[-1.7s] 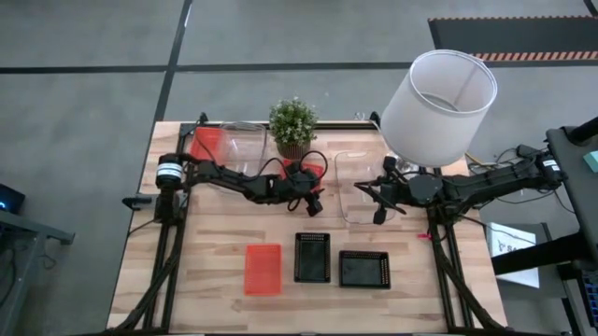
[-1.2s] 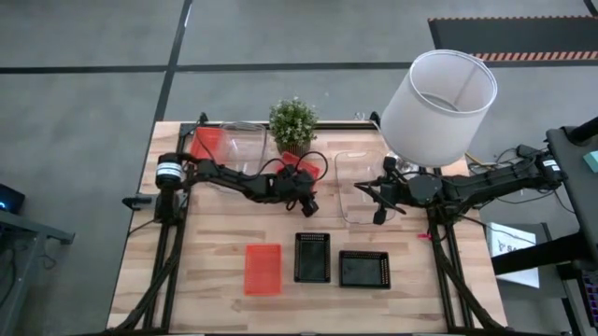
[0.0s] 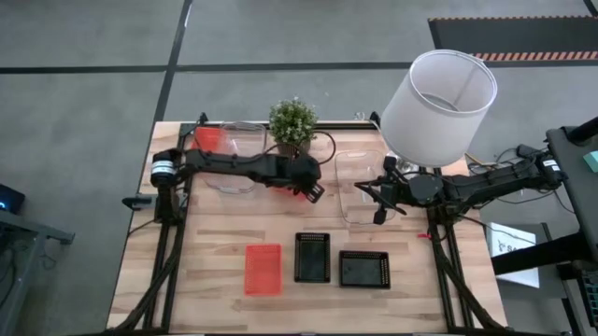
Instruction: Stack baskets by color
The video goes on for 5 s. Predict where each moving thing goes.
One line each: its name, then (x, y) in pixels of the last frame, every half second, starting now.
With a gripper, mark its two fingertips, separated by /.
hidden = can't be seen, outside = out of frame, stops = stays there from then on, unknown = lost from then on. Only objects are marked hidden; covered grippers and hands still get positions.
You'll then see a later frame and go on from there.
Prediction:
orange plastic basket: (295, 179) (296, 179) (296, 179) (296, 179) (295, 177) (290, 179) (279, 195) (264, 230) (266, 244) (264, 251) (262, 259)
robot's left gripper: (306, 175)/(312, 181) (311, 177)/(322, 186) (312, 178)/(323, 186) (310, 180)/(319, 187) (314, 187)/(314, 187) (306, 196)/(306, 196) (285, 218)/(285, 218) (267, 255)/(267, 255) (269, 270)/(269, 270) (264, 286)/(264, 286) (263, 292)/(263, 292)
robot's right gripper: (354, 184)/(354, 184) (355, 184)/(355, 184) (355, 184)/(355, 184) (355, 184)/(355, 184) (355, 184)/(355, 184) (355, 185)/(355, 185) (354, 187)/(354, 187) (352, 195)/(352, 195) stops

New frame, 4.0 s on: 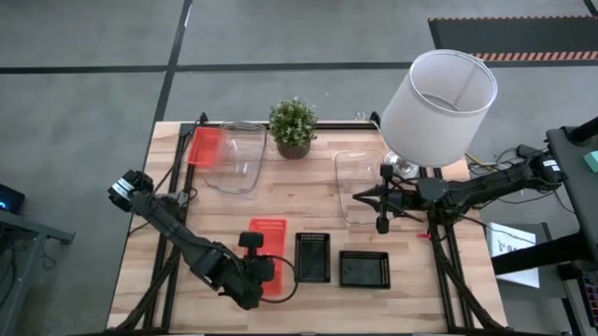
orange plastic basket: (266, 244) (264, 251) (262, 259) (260, 265) (261, 267) (262, 268) (263, 269) (263, 269) (263, 268) (265, 264) (267, 262)
robot's left gripper: (269, 270)/(269, 270) (264, 286)/(264, 286) (263, 292)/(263, 292) (264, 291)/(264, 291) (265, 290)/(265, 291) (263, 286)/(263, 296) (265, 280)/(264, 291) (267, 285)/(267, 295) (267, 287)/(267, 293) (268, 289)/(268, 289) (270, 286)/(270, 286)

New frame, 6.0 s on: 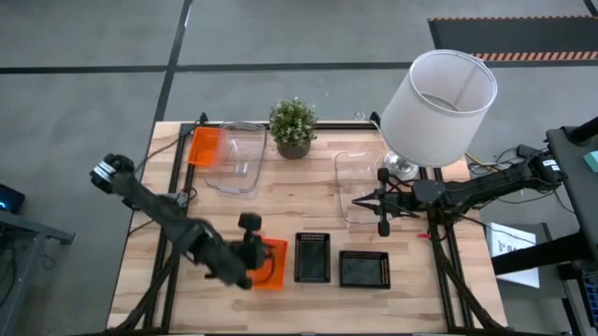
clear plastic bin: (235, 158) (235, 158) (235, 158) (235, 158) (235, 158) (236, 160) (236, 161) (242, 165) stops
robot's left gripper: (275, 248)/(274, 253) (265, 173)/(265, 174) (214, 113)/(214, 113) (201, 150)/(201, 150) (201, 151)/(204, 158) (199, 156)/(200, 163) (199, 149)/(200, 157) (209, 169)/(210, 176) (203, 160)/(201, 168) (206, 159)/(205, 166) (205, 160)/(205, 161)

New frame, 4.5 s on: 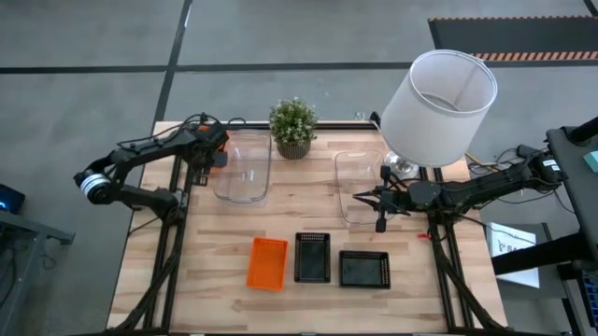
orange plastic basket: (209, 147) (209, 146) (204, 123) (222, 115) (269, 145) (287, 191) (292, 229) (265, 243) (257, 247) (265, 250) (267, 254)
robot's left gripper: (206, 159)/(205, 166) (205, 160)/(205, 161) (195, 137)/(195, 137) (211, 132)/(211, 132) (256, 161)/(256, 162) (281, 202)/(281, 202) (274, 241)/(274, 242) (260, 263)/(260, 263) (240, 267)/(240, 267) (249, 268)/(249, 268) (254, 275)/(254, 275)

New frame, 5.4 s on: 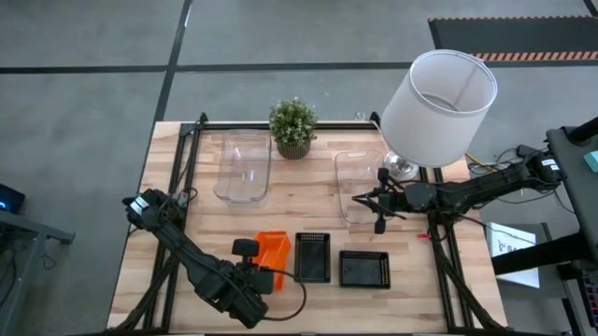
robot's left gripper: (256, 275)/(256, 276) (263, 277)/(262, 282) (283, 263)/(282, 266) (277, 221)/(277, 225) (254, 203)/(254, 207) stops
robot's right gripper: (351, 198)/(351, 198) (351, 198)/(351, 198) (351, 202)/(351, 202) (347, 201)/(347, 201) (330, 223)/(330, 223) (324, 249)/(324, 248) (332, 254)/(324, 247) (330, 254)/(323, 250) (327, 254)/(318, 250) (332, 259)/(322, 255) (327, 256)/(320, 253)

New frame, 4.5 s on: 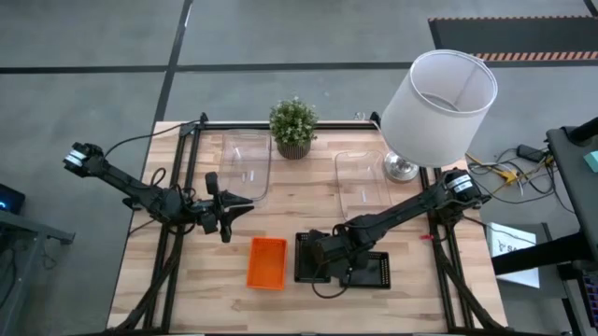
black plastic basket: (312, 258) (311, 258) (308, 251) (304, 236) (300, 220) (333, 239) (365, 259) (365, 262) (365, 266) stops
robot's right gripper: (332, 259)/(322, 255) (327, 256)/(320, 253) (323, 254)/(323, 254) (323, 247)/(323, 247) (316, 236)/(316, 236) (347, 278)/(347, 277) (372, 278)/(372, 278) (370, 278)/(370, 275) (370, 283)/(370, 280) (349, 258)/(349, 258) (335, 219)/(335, 219)

